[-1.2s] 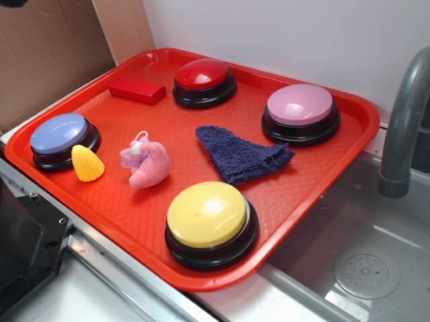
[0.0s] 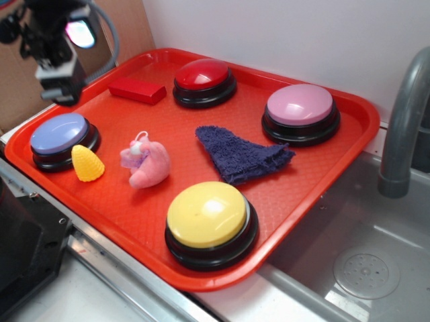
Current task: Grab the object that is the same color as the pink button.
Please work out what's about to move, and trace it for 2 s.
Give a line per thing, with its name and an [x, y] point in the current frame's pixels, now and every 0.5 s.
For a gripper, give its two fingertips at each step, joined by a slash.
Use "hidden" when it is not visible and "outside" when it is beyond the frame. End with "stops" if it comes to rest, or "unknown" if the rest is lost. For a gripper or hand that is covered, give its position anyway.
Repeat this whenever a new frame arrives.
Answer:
pink plush toy: [148, 163] [148, 163] [148, 163] [139, 145] [114, 81]
robot's right gripper: [100, 52]/[89, 97] [161, 120]/[128, 158] [167, 152]/[135, 185] [163, 162]/[144, 184] [122, 86]/[121, 107]

